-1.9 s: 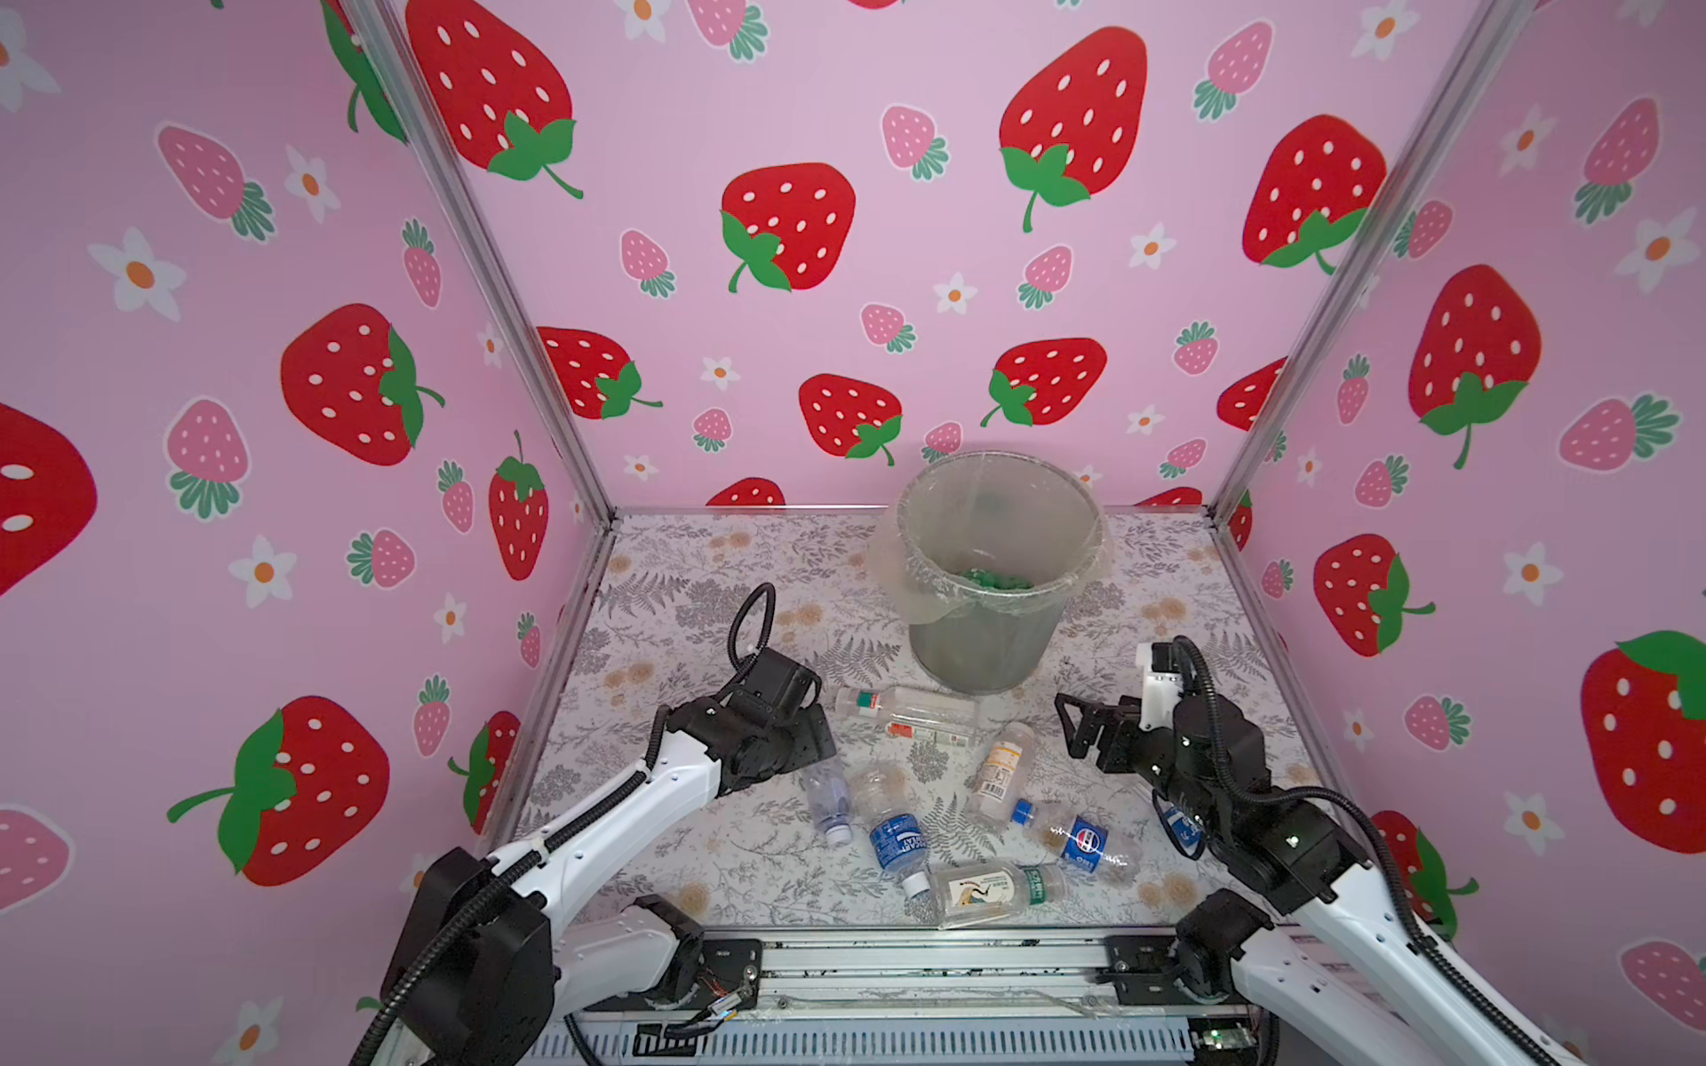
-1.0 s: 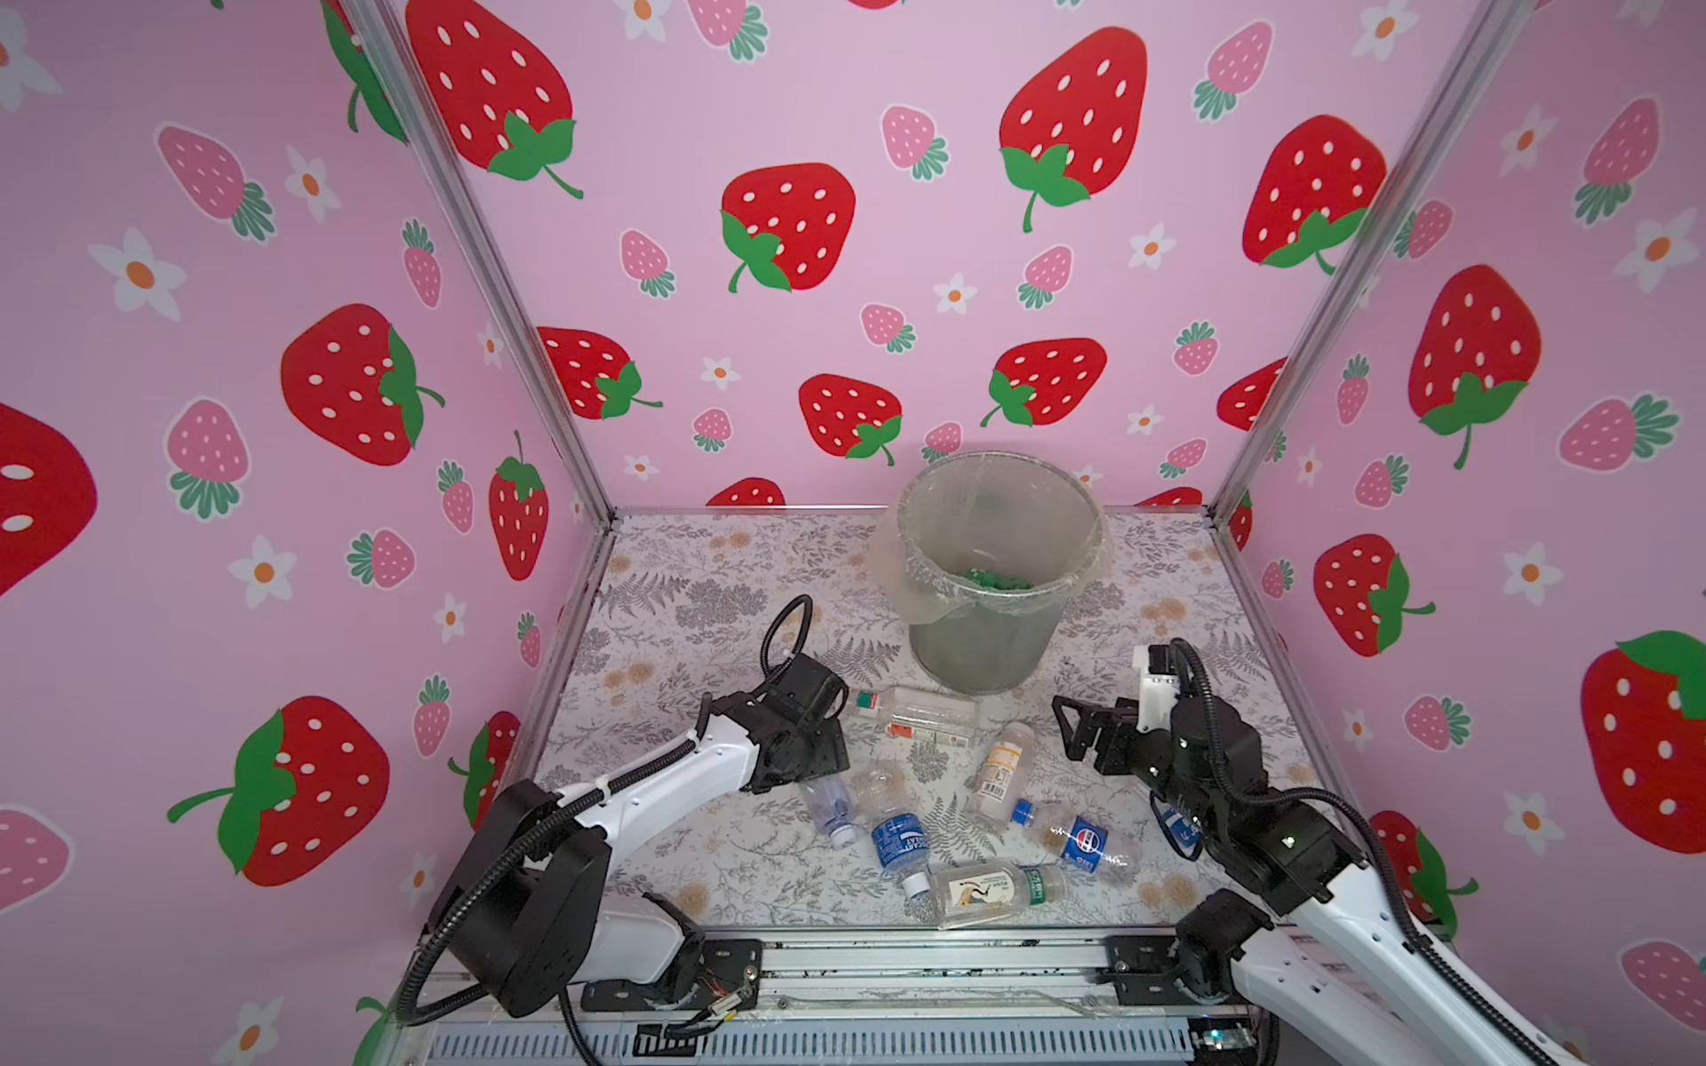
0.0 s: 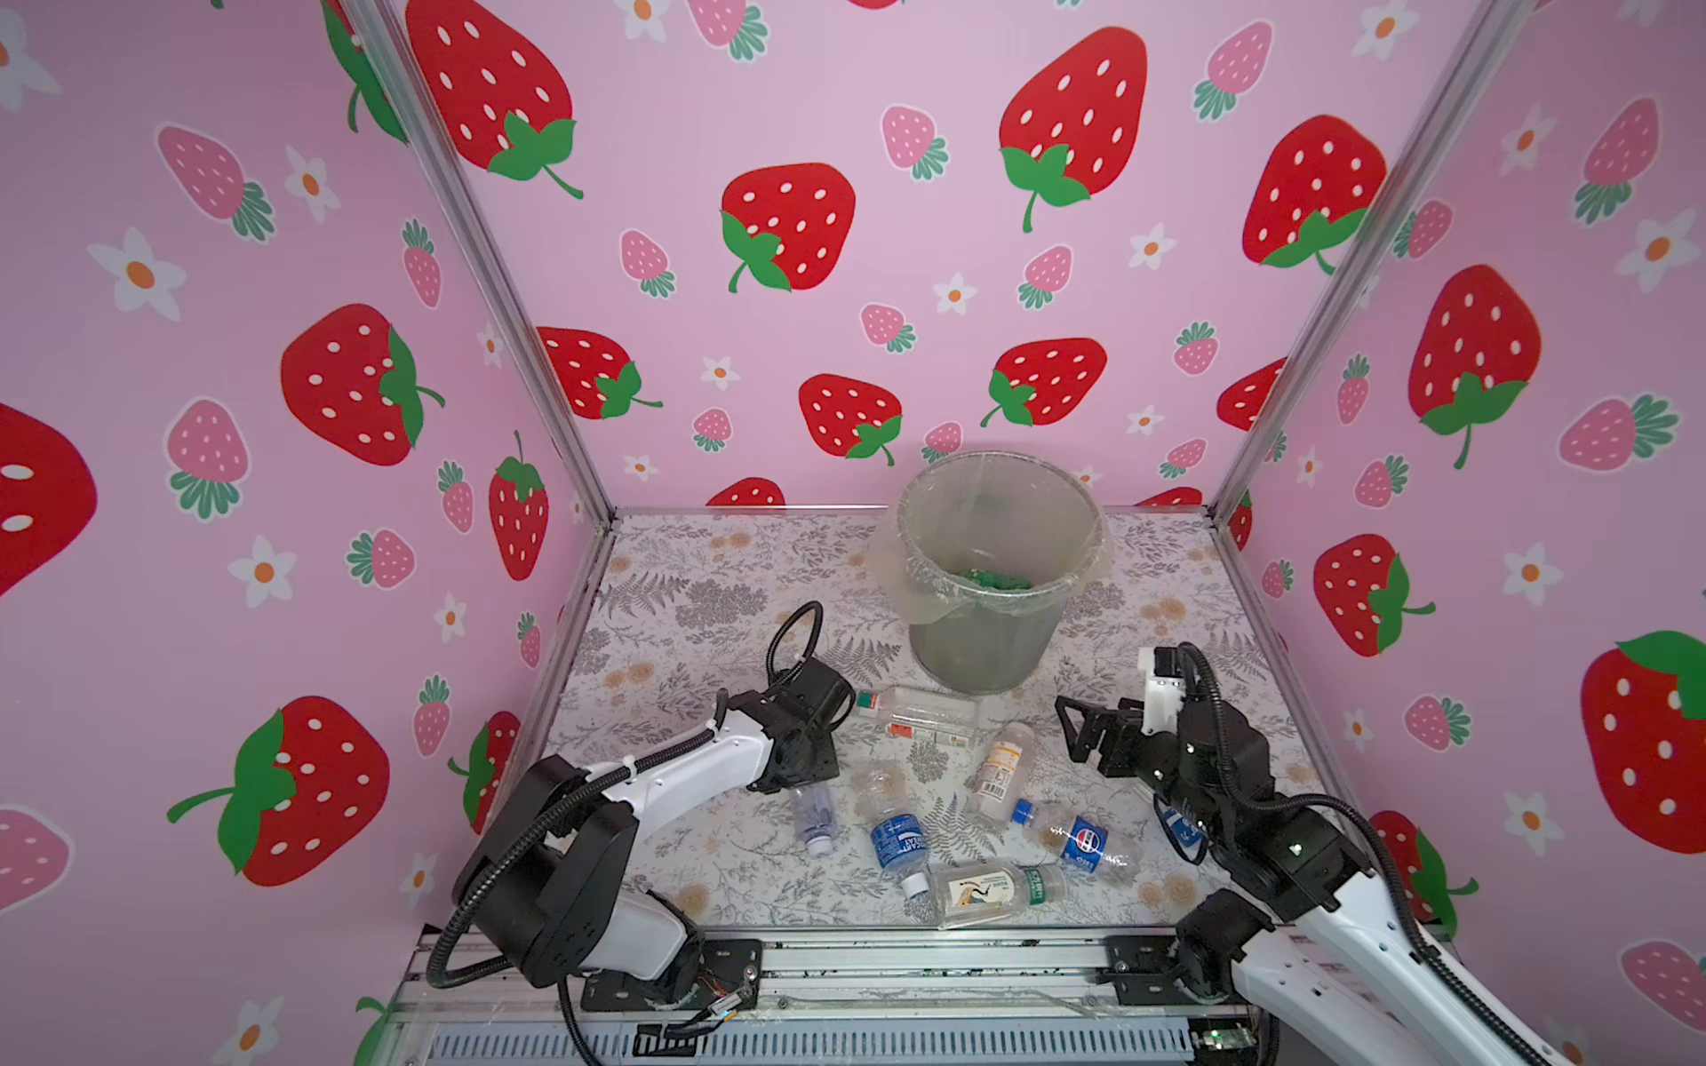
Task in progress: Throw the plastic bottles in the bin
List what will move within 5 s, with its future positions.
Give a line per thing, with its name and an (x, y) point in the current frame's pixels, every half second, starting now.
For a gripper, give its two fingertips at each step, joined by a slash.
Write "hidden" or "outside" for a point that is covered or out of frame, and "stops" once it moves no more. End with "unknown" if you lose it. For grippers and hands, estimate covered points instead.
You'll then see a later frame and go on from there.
clear bottle with white cap: (810, 799) (808, 794) (803, 772) (788, 734) (792, 682) (807, 650) (903, 555) (1002, 562) stops
robot's left gripper: (786, 772)/(823, 762) (786, 764)/(821, 755) (782, 736)/(817, 726) (763, 701)/(800, 689) (771, 650)/(804, 642) (791, 623)/(821, 620) (828, 479)/(861, 471) (938, 437)/(1003, 422) (847, 428)/(922, 420) (766, 545)/(837, 536) (742, 596)/(810, 583)

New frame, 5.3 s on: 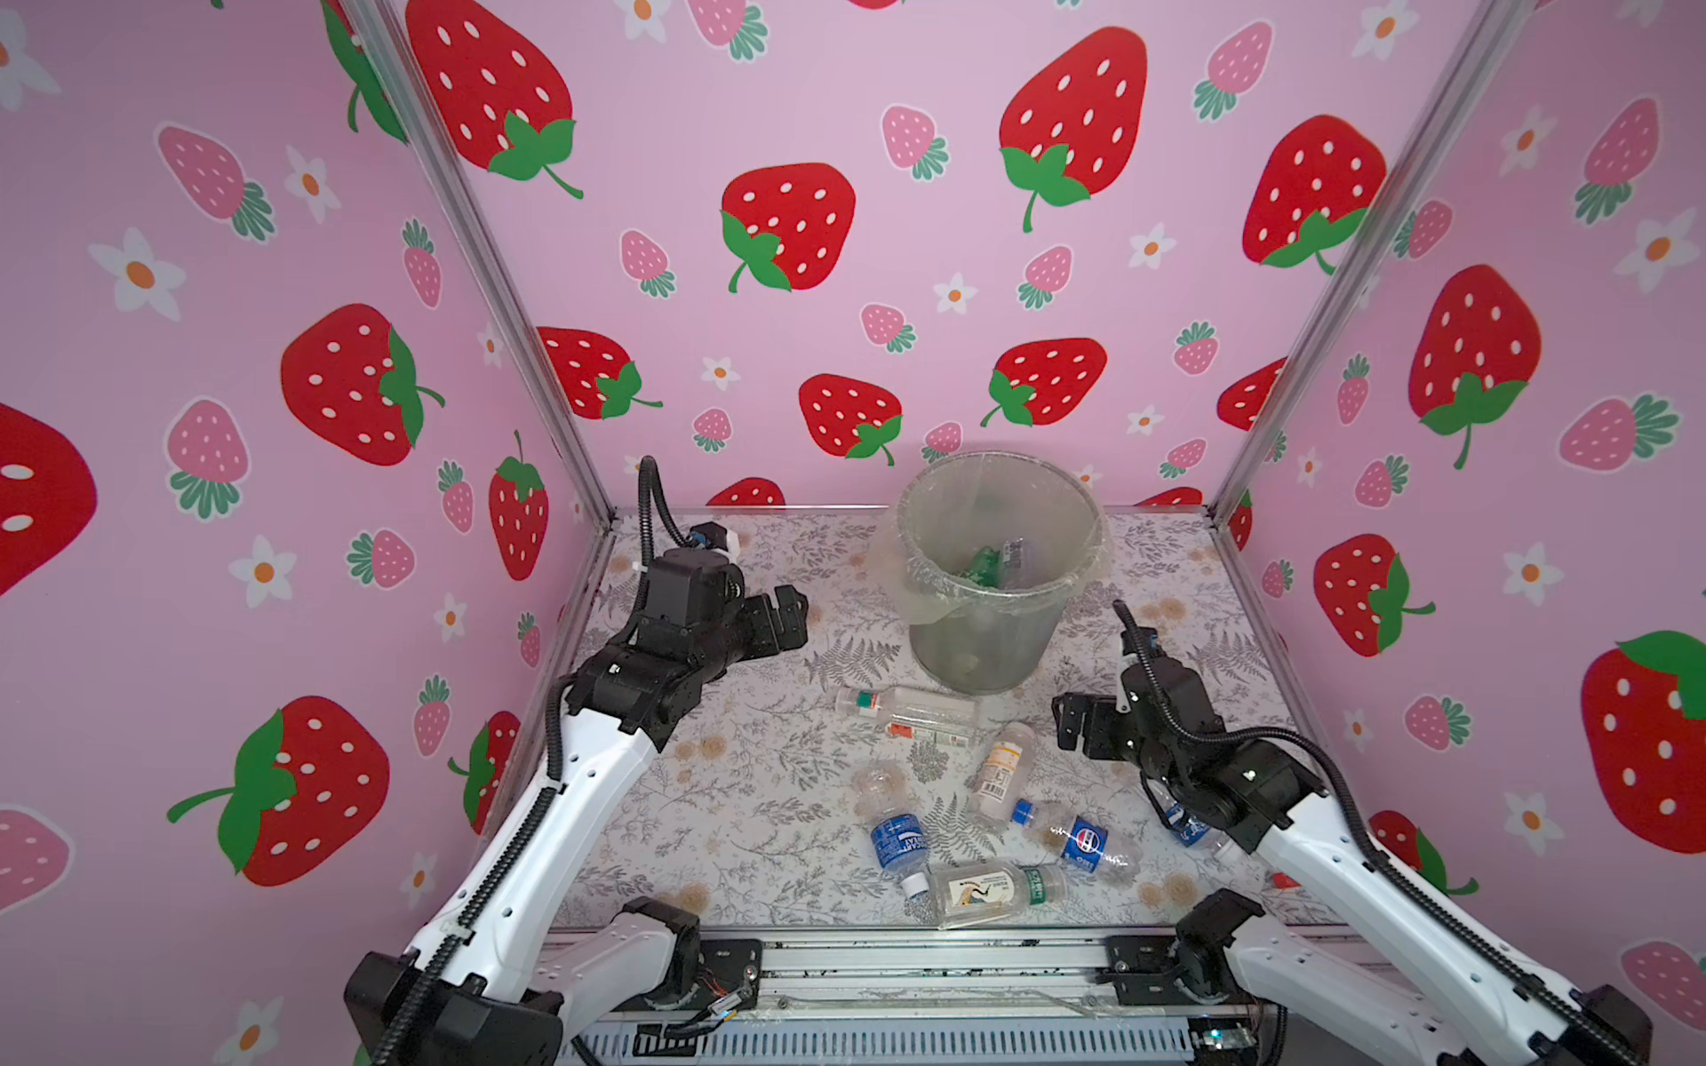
bottle with pale orange label: (1000, 770) (1000, 770) (1000, 770) (1000, 770) (1000, 770) (1001, 770) (1009, 765) (1041, 752) (1108, 728) (1159, 709) (1165, 644)
robot's left gripper: (737, 616)/(805, 602) (733, 634)/(800, 617) (734, 639)/(800, 620) (734, 644)/(799, 624) stops
robot's right gripper: (1055, 703)/(1123, 708) (1031, 719)/(1095, 729) (1012, 740)/(1073, 756) (992, 751)/(1042, 765) (985, 752)/(1028, 764) (983, 750)/(1022, 762) (990, 733)/(1023, 744) (1017, 708)/(1048, 720) (1103, 698)/(1137, 711) (1149, 687)/(1185, 698) (1154, 639)/(1197, 649)

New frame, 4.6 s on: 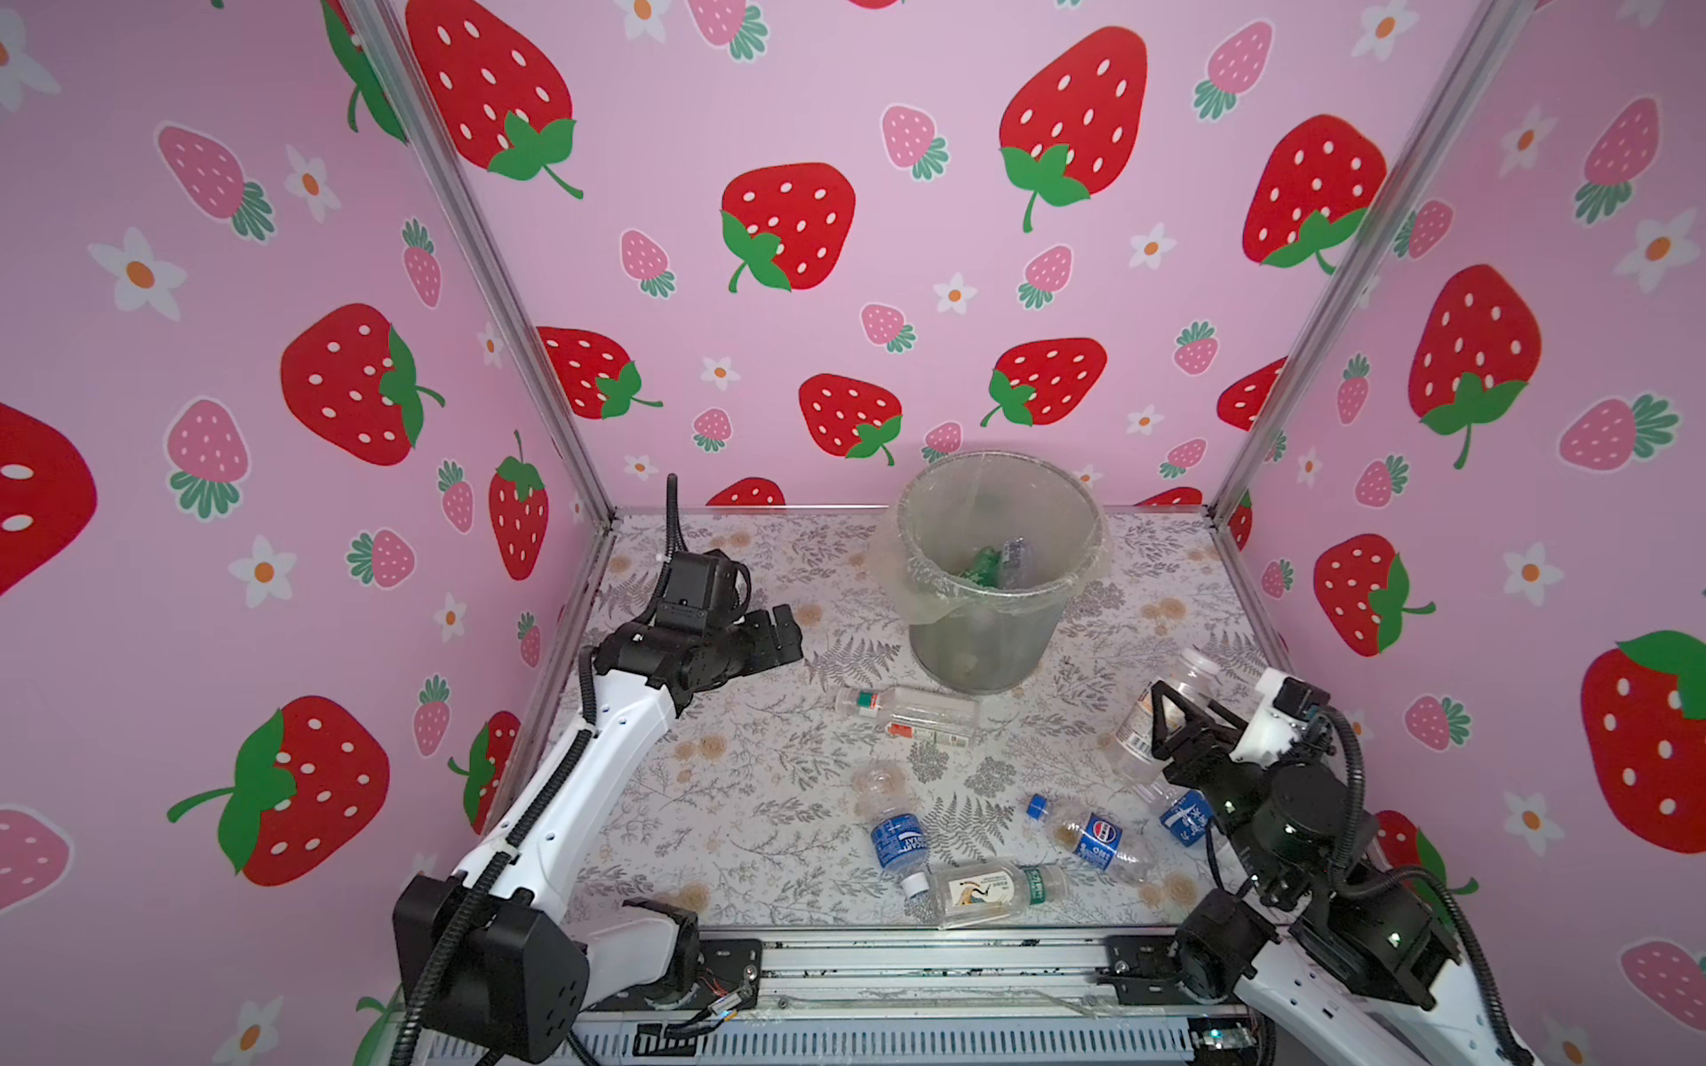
bottle with pale orange label: (1168, 706) (1165, 629) (1016, 538) (956, 558) stops
robot's left gripper: (735, 655)/(799, 634) (735, 655)/(800, 634) (733, 654)/(797, 633) (730, 648)/(793, 627) (733, 650)/(797, 629) (744, 685)/(809, 663) (752, 725)/(818, 695) (806, 767)/(875, 741) (841, 795)/(909, 772) (854, 815)/(921, 796) (858, 827)/(923, 811)
robot's right gripper: (1156, 685)/(1192, 696) (1145, 605)/(1190, 615) (1022, 397)/(1098, 409) (1075, 494)/(1151, 502) (1091, 580)/(1165, 586) (1078, 661)/(1146, 668) (1080, 712)/(1145, 721) stops

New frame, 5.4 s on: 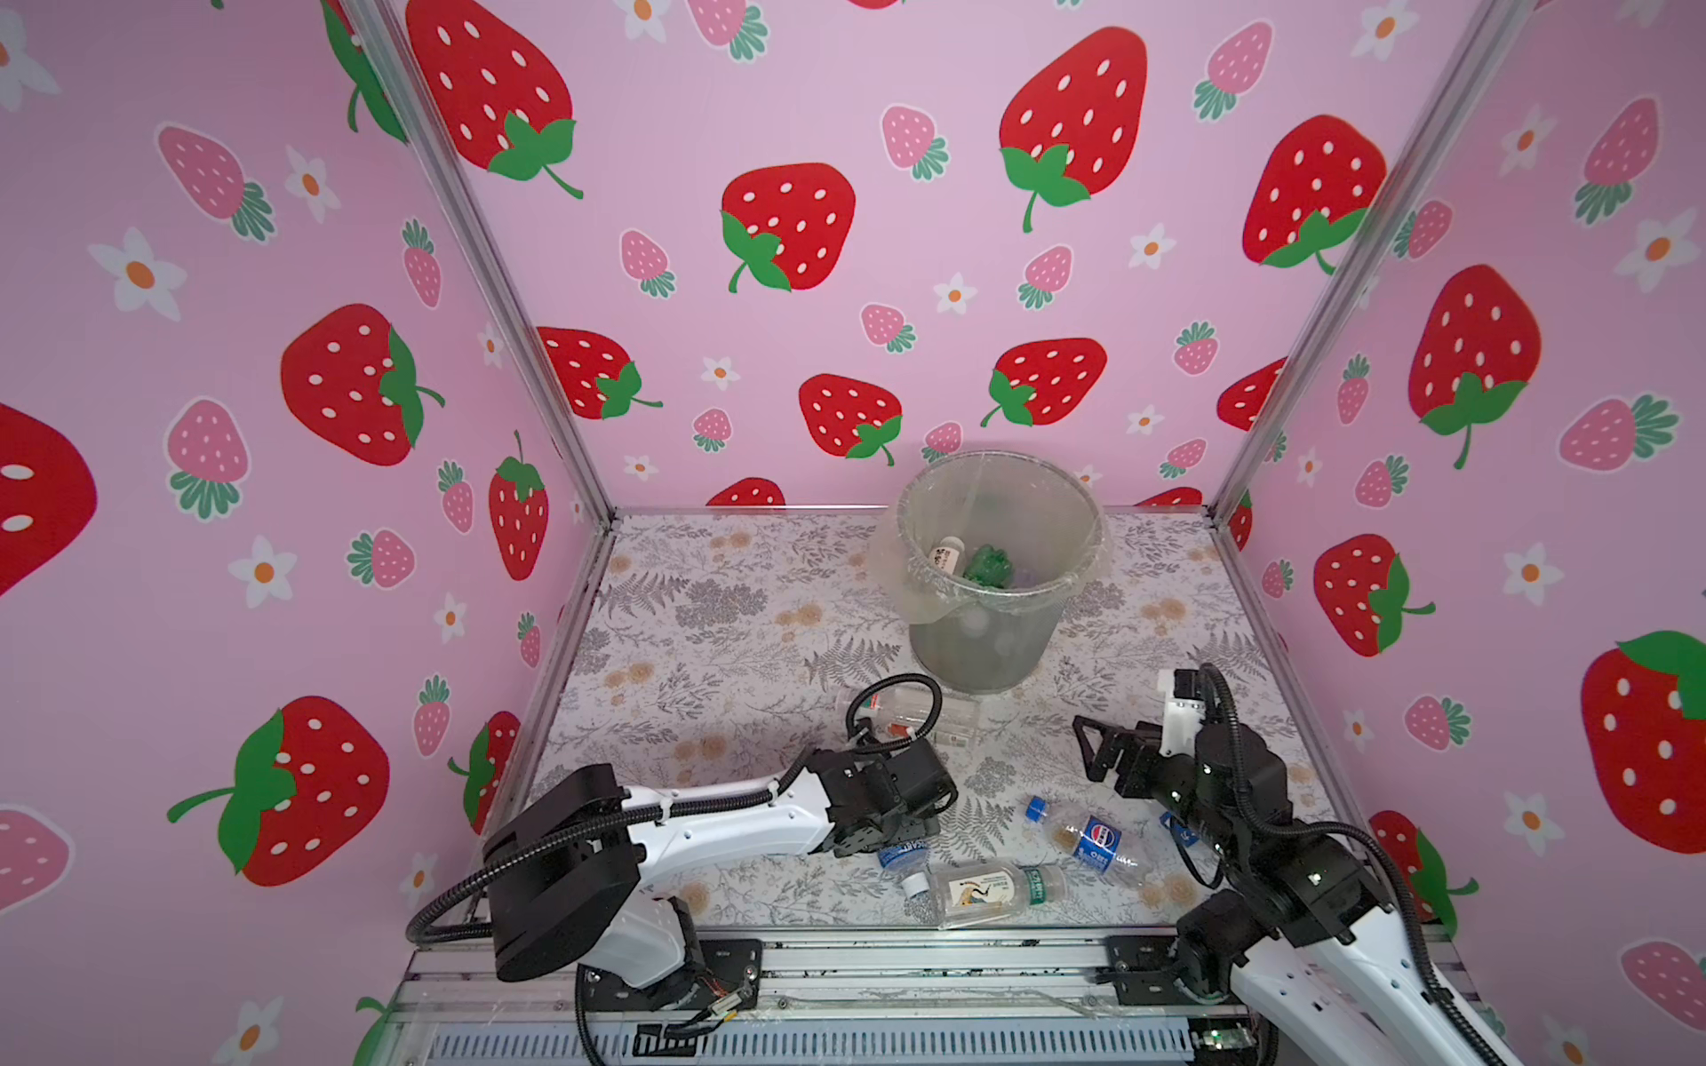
blue-label bottle with white cap: (893, 829) (890, 828) (880, 821) (855, 788) (826, 729) (808, 673) (834, 629) (892, 569) (982, 514) (1008, 565) (1008, 565)
robot's left gripper: (862, 826)/(923, 811) (868, 829)/(914, 818) (859, 820)/(901, 810) (833, 789)/(874, 777) (784, 736)/(825, 721) (787, 658)/(829, 648) (825, 601)/(864, 605) (852, 562)/(891, 563) (932, 453)/(997, 443) (897, 459)/(965, 450) (840, 527)/(907, 522)

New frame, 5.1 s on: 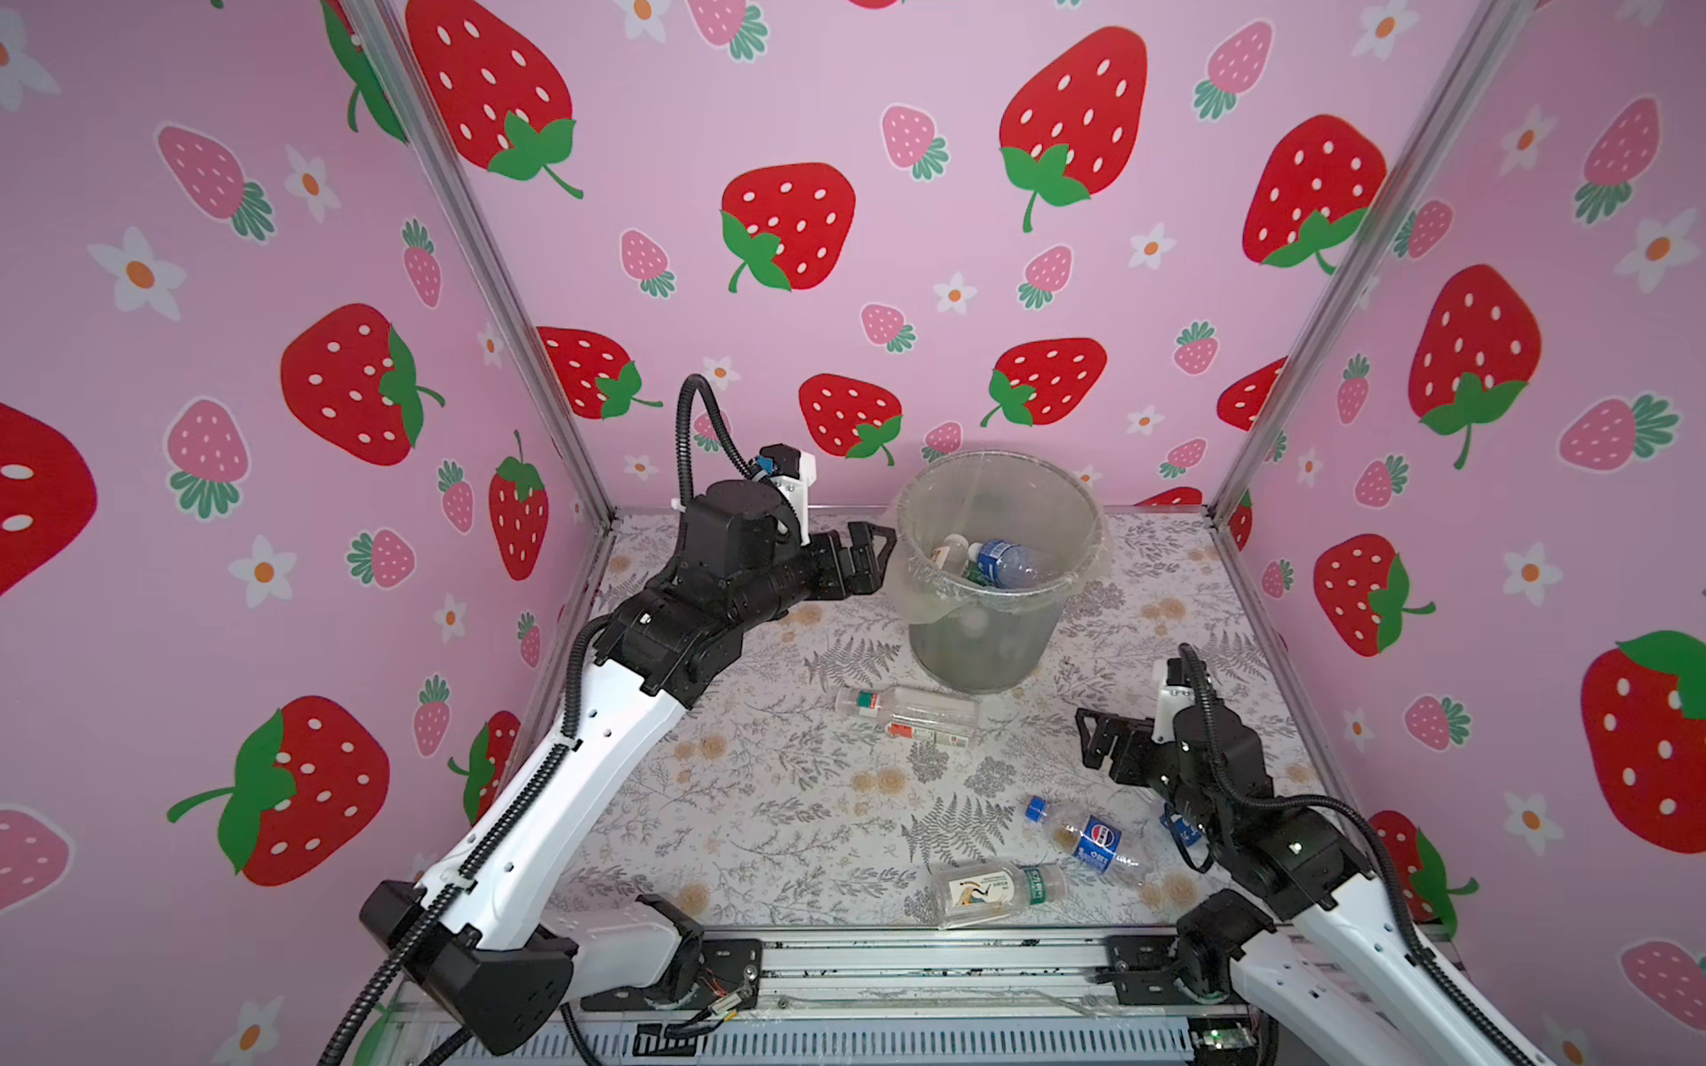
robot's left gripper: (827, 541)/(895, 537) (784, 599)/(854, 598) (776, 637)/(840, 631) stops
robot's right gripper: (1079, 713)/(1143, 724) (1115, 685)/(1190, 710) (1191, 715)/(1272, 744) (1179, 733)/(1253, 759) (1185, 721)/(1259, 748) (1204, 724)/(1277, 753) (1189, 732)/(1258, 760) (1207, 734)/(1244, 749) (1207, 706)/(1281, 734) (1197, 729)/(1274, 749) (1187, 747)/(1263, 765)

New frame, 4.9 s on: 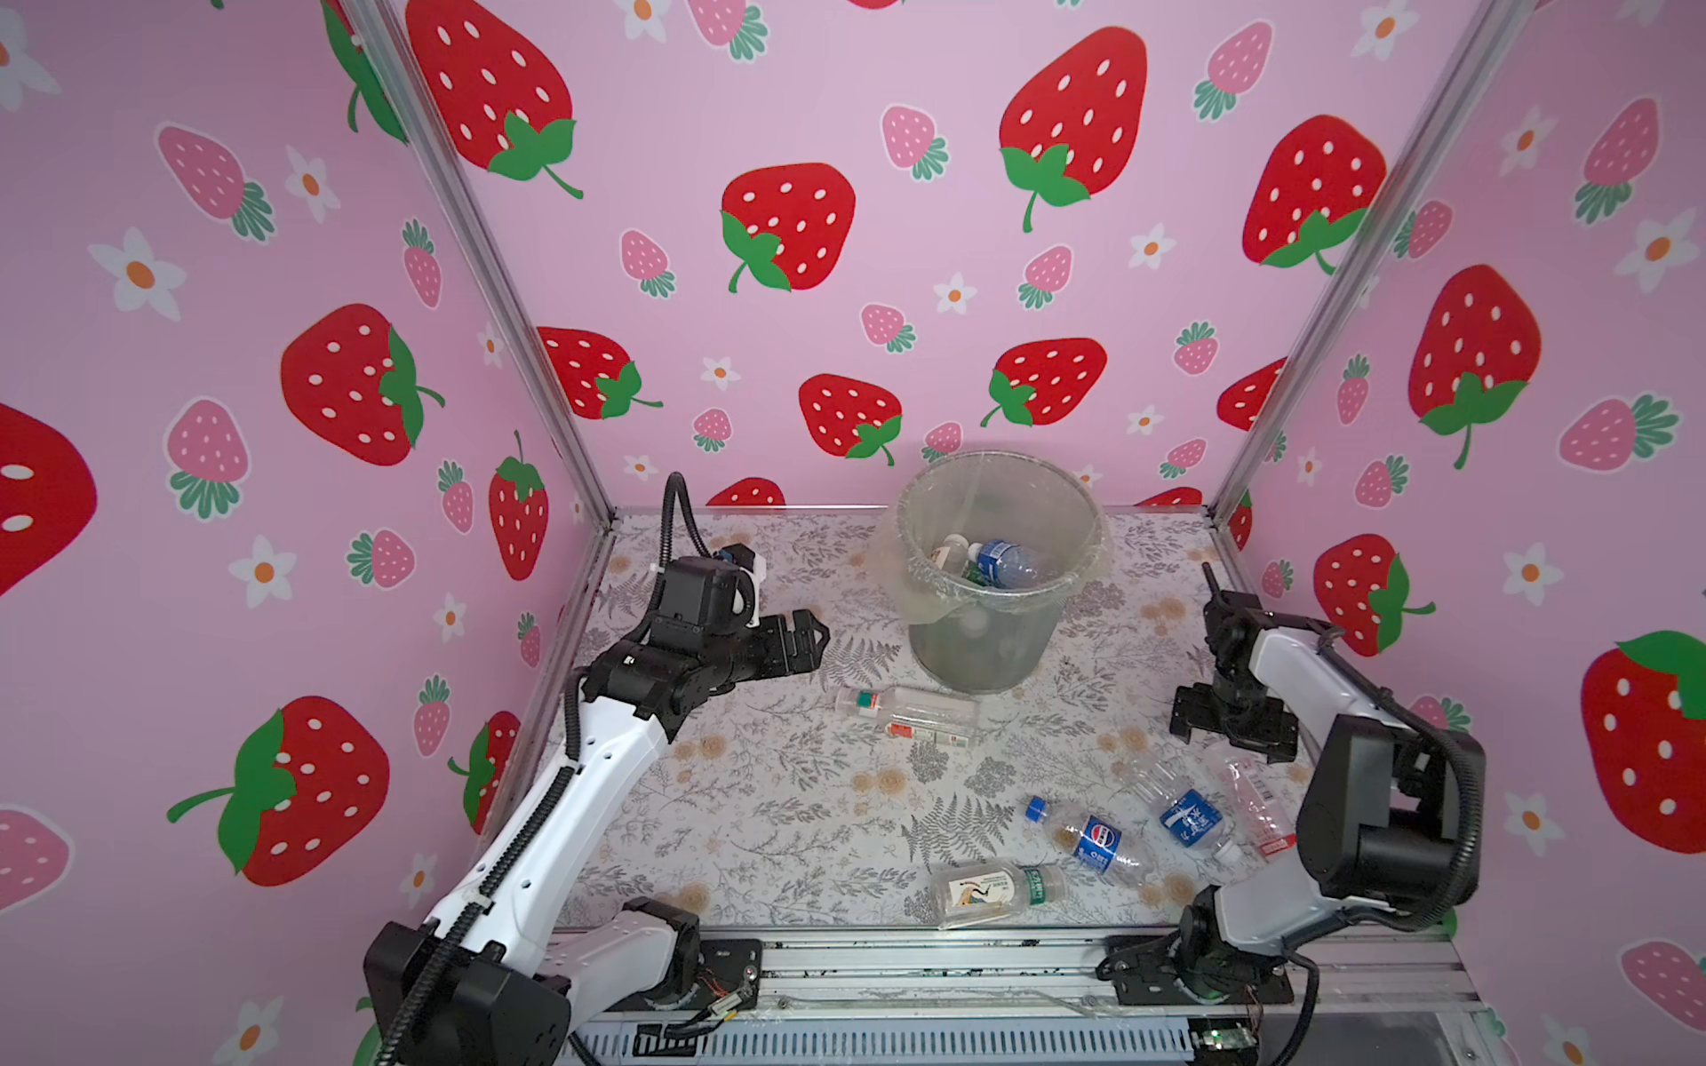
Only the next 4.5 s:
robot's right gripper: (1189, 741)/(1266, 759) (1181, 762)/(1257, 782) (1179, 742)/(1253, 767) (1216, 679)/(1278, 733) (1255, 747)/(1261, 828) (1267, 798)/(1251, 872) (1285, 808)/(1270, 878) (1269, 821)/(1259, 880) (1286, 817)/(1284, 851) (1273, 819)/(1276, 859)

